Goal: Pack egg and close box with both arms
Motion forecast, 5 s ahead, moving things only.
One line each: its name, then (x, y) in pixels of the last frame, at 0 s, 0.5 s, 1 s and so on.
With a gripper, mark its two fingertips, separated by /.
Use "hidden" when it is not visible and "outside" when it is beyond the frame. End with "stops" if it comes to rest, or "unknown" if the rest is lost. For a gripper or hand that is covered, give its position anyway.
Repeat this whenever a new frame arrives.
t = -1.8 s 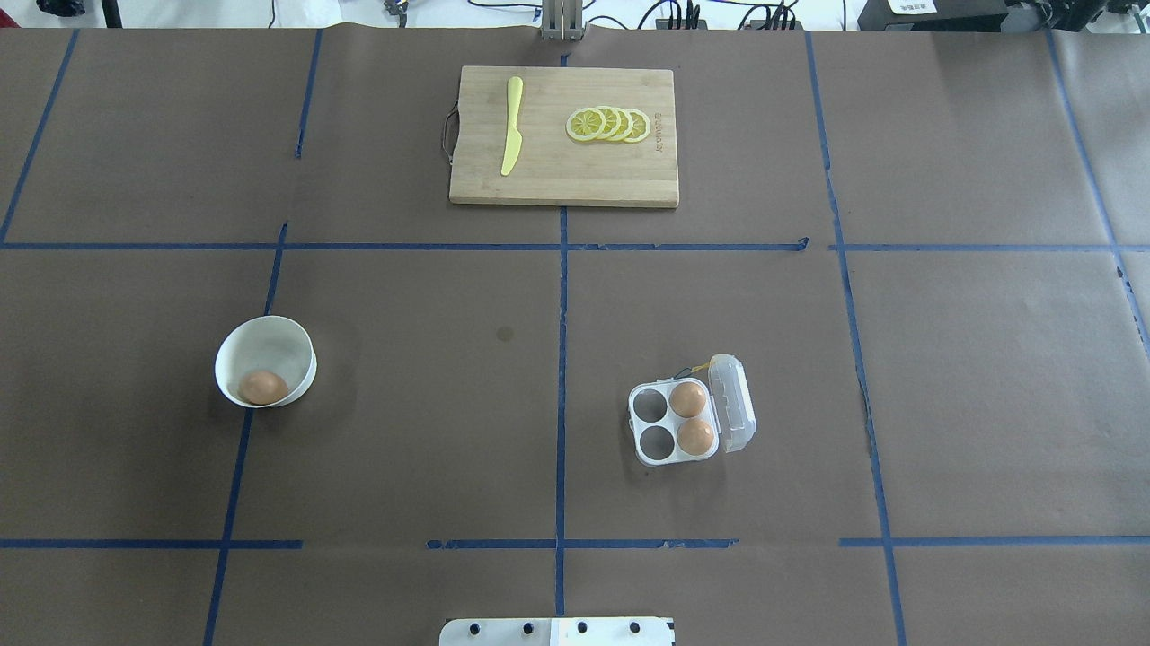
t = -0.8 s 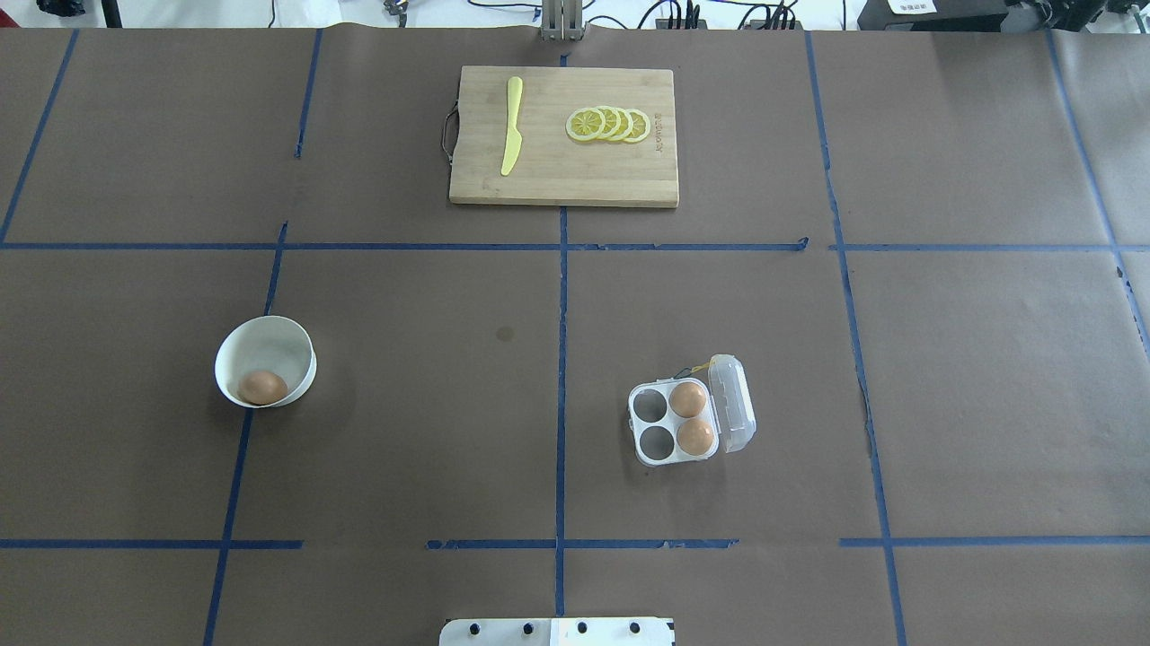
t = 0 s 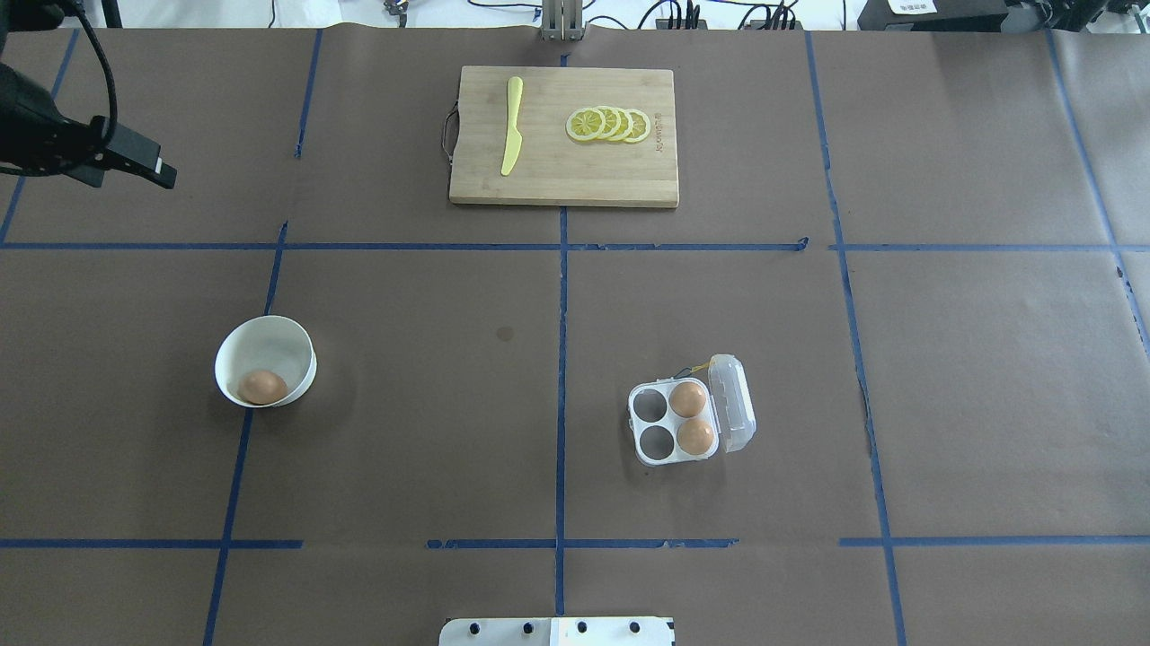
robot's left gripper: (103, 180)/(171, 182) (184, 288)/(257, 275) (216, 332)/(285, 320) (227, 347)/(290, 338) (232, 362)/(294, 353) (241, 379)/(302, 370) (240, 391)/(300, 380) (240, 394)/(301, 383) (246, 394)/(302, 384) stops

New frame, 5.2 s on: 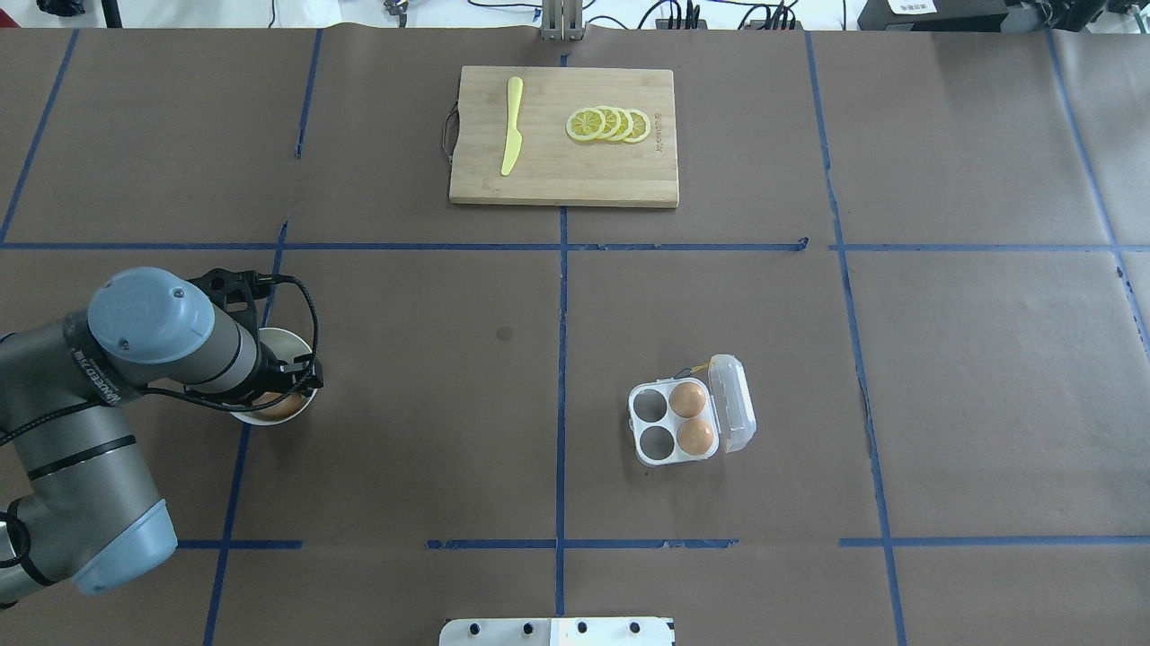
brown egg: (275, 404) (283, 400) (276, 386) (267, 371) (281, 331) (385, 296) (534, 337) (613, 374) (653, 392) (658, 398) (659, 402)
robot's left gripper: (252, 399)/(306, 390) (257, 399)/(305, 391) (266, 394)/(315, 385) (248, 382)/(299, 373) (253, 330)/(306, 318) (357, 296)/(403, 274) (516, 343)/(555, 314) (599, 381)/(636, 354) (636, 398)/(672, 371) (643, 407)/(679, 381) (638, 411)/(685, 378)

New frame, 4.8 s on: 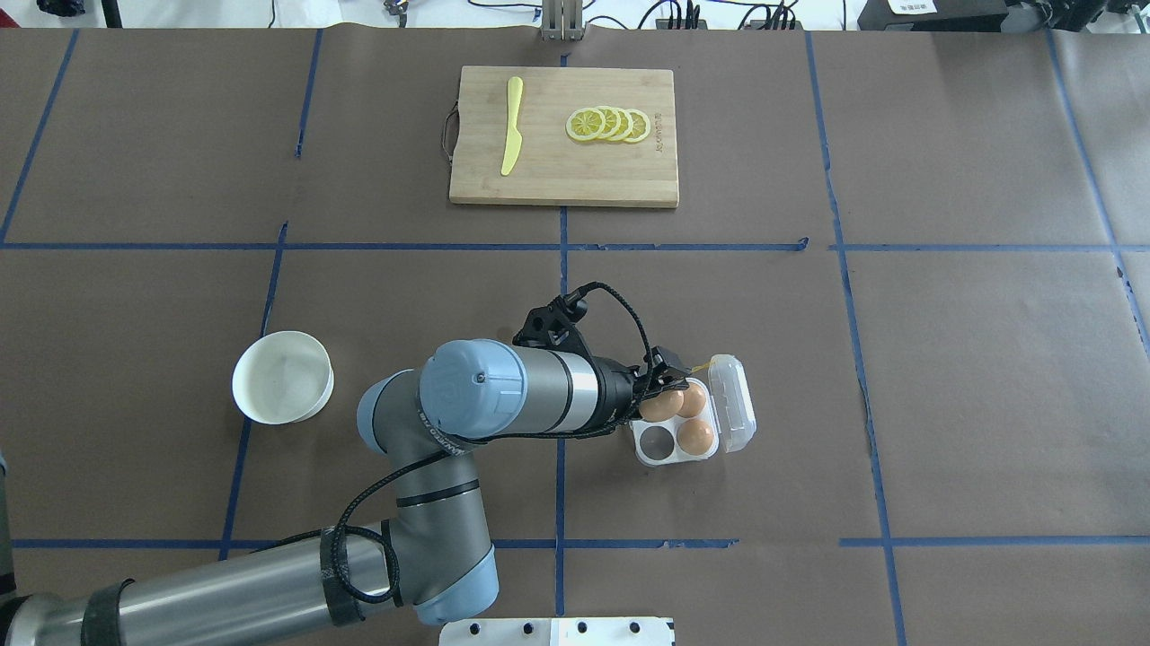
robot's left gripper: (644, 409)/(681, 382) (635, 404)/(689, 366) (600, 346)/(656, 304) (502, 295)/(565, 259) (373, 207)/(446, 174) (270, 123)/(349, 101) (223, 87)/(305, 67) (212, 94)/(293, 77) (180, 119)/(261, 113) (70, 123)/(153, 135) outside
robot's right gripper: outside outside outside outside (979, 276)/(1041, 286) (841, 366)/(874, 369) (758, 387)/(758, 387) (663, 385)/(663, 385) (587, 358)/(619, 360) (660, 268)/(735, 278) (854, 224)/(929, 209)

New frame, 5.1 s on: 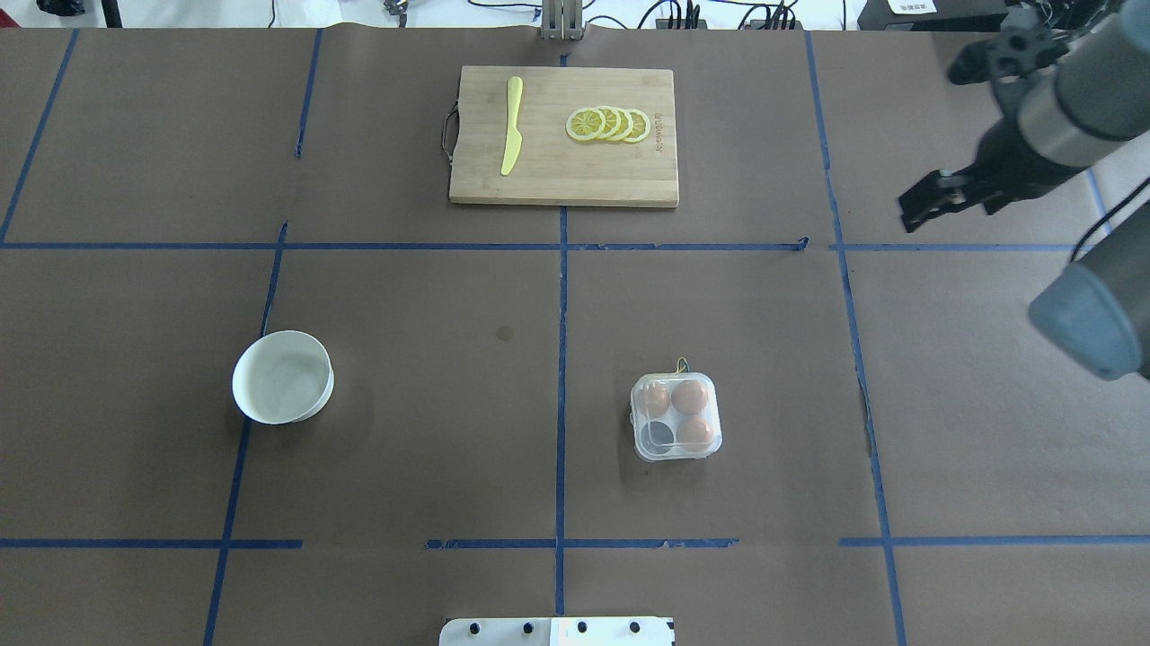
robot's right gripper: (894, 220)/(968, 202) (1144, 230)/outside outside outside outside outside outside outside outside outside outside

